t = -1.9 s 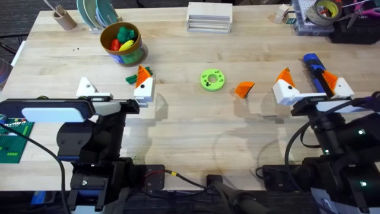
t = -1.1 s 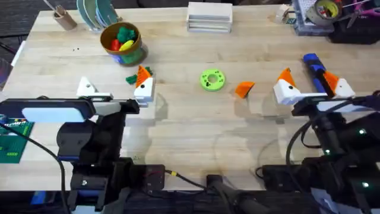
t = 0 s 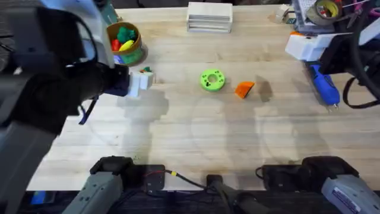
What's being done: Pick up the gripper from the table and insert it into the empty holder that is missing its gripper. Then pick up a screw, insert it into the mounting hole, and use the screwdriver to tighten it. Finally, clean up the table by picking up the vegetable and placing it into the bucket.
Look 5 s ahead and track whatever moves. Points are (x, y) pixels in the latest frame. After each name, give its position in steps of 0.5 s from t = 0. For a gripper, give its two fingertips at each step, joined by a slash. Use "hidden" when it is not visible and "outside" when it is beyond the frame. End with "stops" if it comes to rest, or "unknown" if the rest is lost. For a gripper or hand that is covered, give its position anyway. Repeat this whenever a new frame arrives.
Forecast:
left gripper: (92, 68)/(141, 71) (101, 74)/(144, 78) (92, 71)/(136, 75) (75, 68)/(136, 70) (63, 66)/(136, 66) (56, 61)/(136, 59) (47, 55)/(132, 52) (36, 49)/(129, 46) (50, 62)/(134, 58) (78, 61)/(144, 55) (101, 74)/(156, 73)

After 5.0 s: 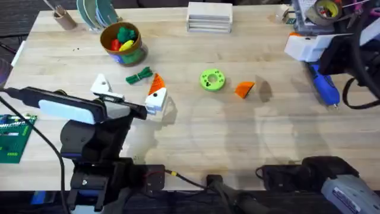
left gripper: (101, 74)/(156, 73) (101, 74)/(156, 73) (101, 74)/(156, 73) (101, 74)/(156, 73) (101, 74)/(156, 73) (101, 74)/(156, 73) (101, 74)/(156, 73) (110, 74)/(163, 74) (136, 76)/(184, 92) (153, 82)/(195, 110) (156, 84)/(197, 114)

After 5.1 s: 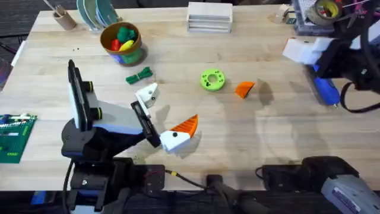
orange gripper finger piece: (244, 89) (244, 89) (244, 89) (244, 89) (244, 89) (244, 89) (243, 57) (227, 61) (201, 73) (185, 87) (177, 92)
right gripper: (289, 40)/(324, 45) (258, 75)/(288, 74) (240, 89)/(267, 81) (241, 88)/(259, 84) (242, 87)/(252, 87) (243, 87)/(249, 88) (242, 52)/(248, 58) (227, 55)/(232, 62) (201, 68)/(205, 75) (185, 82)/(190, 90) (178, 87)/(182, 95)

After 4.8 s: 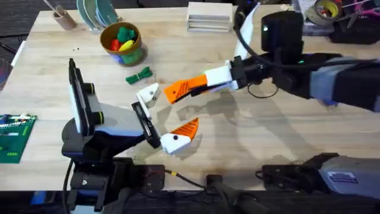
orange gripper finger piece: (179, 91) (175, 94) (171, 95) (164, 91) (157, 90) (156, 91) (158, 92) (163, 96) (168, 98) stops
left gripper: (157, 84)/(198, 117) (159, 83)/(199, 120) (159, 83)/(199, 121) (153, 80)/(195, 114) (149, 79)/(193, 108) (153, 81)/(195, 114) (160, 84)/(196, 117) (178, 92)/(199, 126) (188, 98)/(201, 133) stops
right gripper: (179, 86)/(183, 93) (176, 89)/(180, 96) (172, 89)/(176, 97) (164, 85)/(169, 93) (155, 84)/(160, 91) (154, 85)/(159, 93) (155, 87)/(160, 94) (158, 92)/(165, 98) (161, 92)/(171, 100) (174, 58)/(184, 71) (188, 52)/(203, 60)

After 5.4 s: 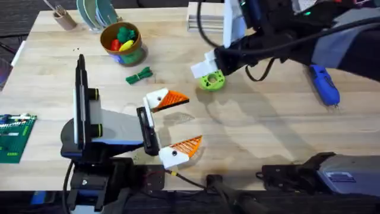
right gripper: (196, 73)/(218, 73) (197, 83)/(217, 76) (200, 88)/(215, 79) (204, 87)/(213, 81) (205, 86)/(211, 82) (206, 85)/(210, 82) (207, 84)/(210, 82) (209, 67)/(212, 65) (196, 52)/(199, 50) (174, 71)/(177, 69) (155, 95)/(158, 94)

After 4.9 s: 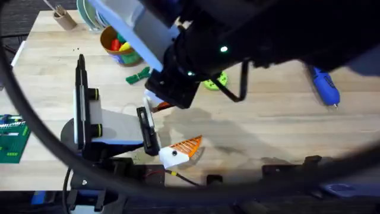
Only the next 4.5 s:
orange gripper finger piece: (169, 99) (169, 99) (169, 100) (169, 100) hidden hidden (171, 103) (175, 113) (177, 117) (177, 117)
small black screw: hidden hidden hidden hidden hidden hidden (160, 102) (163, 112) (164, 117) (164, 117)
left gripper: (189, 99)/(202, 135) (189, 99)/(202, 135) (189, 100)/(202, 136) (189, 100)/(202, 136) (189, 100)/(202, 135) (189, 99)/(202, 135) (191, 103)/(201, 131) (194, 112)/(197, 122) (195, 115)/(196, 118) (195, 115)/(196, 118)
right gripper: (154, 95)/(157, 93) (156, 96)/(159, 95) (157, 99)/(160, 97) (157, 99)/(160, 97) (155, 102)/(165, 93) (156, 95)/(177, 76) (203, 54)/(228, 46) (279, 47)/(309, 54) (318, 50)/(351, 56) (318, 62)/(349, 61)

